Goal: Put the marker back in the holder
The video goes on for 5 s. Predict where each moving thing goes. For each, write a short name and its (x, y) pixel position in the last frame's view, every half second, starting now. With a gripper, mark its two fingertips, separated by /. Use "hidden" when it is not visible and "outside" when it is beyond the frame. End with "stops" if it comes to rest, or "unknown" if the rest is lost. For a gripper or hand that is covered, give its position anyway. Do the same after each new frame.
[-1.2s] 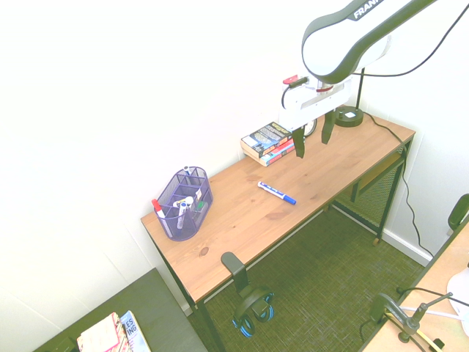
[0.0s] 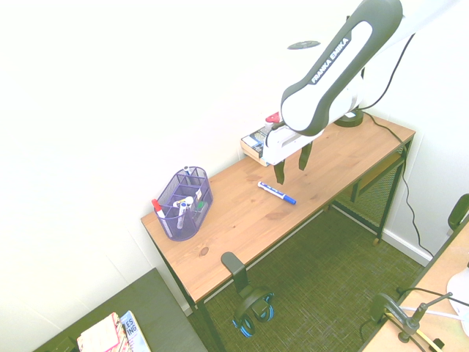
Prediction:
blue-capped white marker: (277, 193) (277, 193) (277, 193) (277, 193) (277, 193) (275, 195) (252, 184) (224, 174) (195, 167) (195, 178) (194, 179)
black two-finger gripper: (281, 183)/(301, 170) (284, 200)/(305, 187) (281, 205)/(299, 191) (277, 207)/(292, 193) (277, 205)/(287, 196) (279, 203)/(284, 198) (254, 190)/(261, 187) (224, 176)/(231, 175) (194, 163)/(200, 164) (190, 173)/(196, 176) (188, 172)/(194, 176)

